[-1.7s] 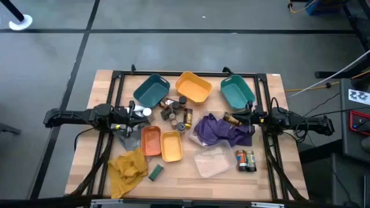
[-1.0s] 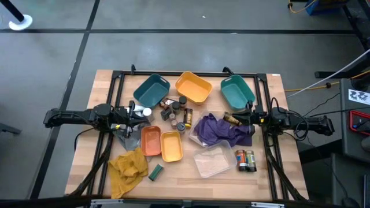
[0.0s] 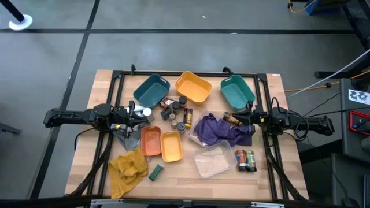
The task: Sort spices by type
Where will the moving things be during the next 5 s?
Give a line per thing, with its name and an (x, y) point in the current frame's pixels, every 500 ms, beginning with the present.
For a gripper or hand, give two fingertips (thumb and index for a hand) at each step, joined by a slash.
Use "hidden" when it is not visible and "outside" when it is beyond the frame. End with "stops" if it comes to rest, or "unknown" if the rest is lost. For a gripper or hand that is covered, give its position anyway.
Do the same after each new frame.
robot's right gripper: (232, 115)/(232, 114) (232, 115)/(232, 114) (232, 115)/(232, 112) (238, 113)/(238, 104) (238, 112)/(240, 102) (235, 117)/(238, 109) (238, 123)/(242, 116) (238, 125)/(243, 118) (238, 124)/(243, 117) (235, 126)/(240, 119) (233, 126)/(238, 119)

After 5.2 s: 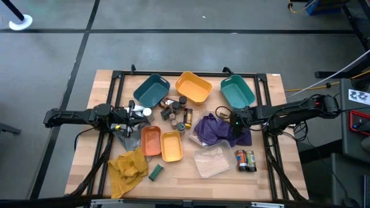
yellow-capped spice jar: (229, 119) (227, 121) (228, 117) (233, 98) (235, 88) hidden hidden hidden hidden hidden hidden
human hand: outside outside outside outside outside (258, 207)/(263, 204) (253, 207)/(258, 201) (249, 206)/(254, 199) stops
robot's right gripper: (232, 127)/(237, 121) (232, 127)/(236, 121) (236, 122)/(240, 115) (243, 104)/(248, 96) (250, 94)/(253, 86) (254, 80)/(251, 72) (246, 81)/(242, 74) (243, 84)/(239, 76) (243, 83)/(239, 76) (244, 80)/(240, 72) (245, 81)/(239, 72)

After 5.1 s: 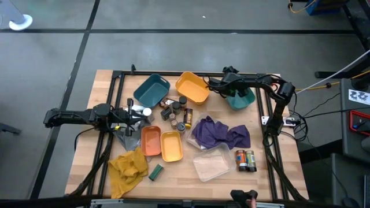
black-capped brown spice jar: (183, 103) (183, 103) (183, 103) (183, 103) (183, 103) (183, 103) (183, 103) (183, 102) (184, 92) (186, 81) (189, 79)
human hand: (247, 205)/(253, 198) (253, 206)/(259, 200) (251, 207)/(256, 201) outside outside outside outside outside outside (199, 202)/(202, 194) (203, 194)/(204, 184)
robot's right gripper: (245, 81)/(239, 71) (240, 81)/(238, 70) (233, 83)/(233, 72) (203, 96)/(204, 85) (186, 97)/(185, 85) (183, 103)/(182, 92) (182, 107)/(181, 97) (182, 105)/(182, 98) (182, 93)/(182, 86) (186, 80)/(187, 73) (186, 82)/(187, 75)

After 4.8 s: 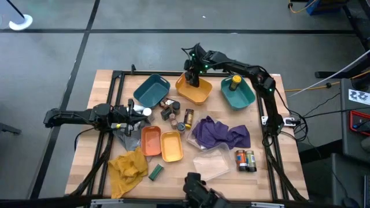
human hand: (202, 195)/(204, 185) (203, 192)/(205, 183) (204, 189)/(206, 180) (205, 188)/(208, 179) (208, 189)/(213, 179) (210, 191)/(217, 181) outside outside outside outside outside
robot's right gripper: (186, 80)/(187, 74) (188, 79)/(189, 72) (188, 79)/(190, 72) (189, 78)/(192, 69) (194, 78)/(196, 70) (199, 80)/(201, 70) (191, 94)/(191, 84) (178, 105)/(177, 94) (175, 112)/(174, 102) stops

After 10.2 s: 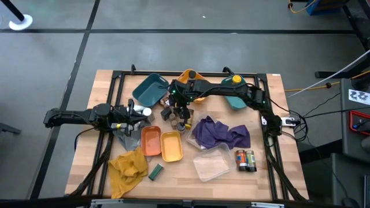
black-capped herb jar: (176, 108) (176, 108) (180, 104) (187, 92) (189, 86) stops
robot's right gripper: (176, 113)/(175, 104) (176, 112)/(175, 105) (180, 106)/(179, 99) (186, 93)/(186, 85) (189, 83)/(191, 76) (186, 86)/(188, 80) (186, 88)/(188, 79) (189, 83)/(192, 73) (187, 100)/(188, 90) (178, 129)/(176, 117) (179, 133)/(176, 121)

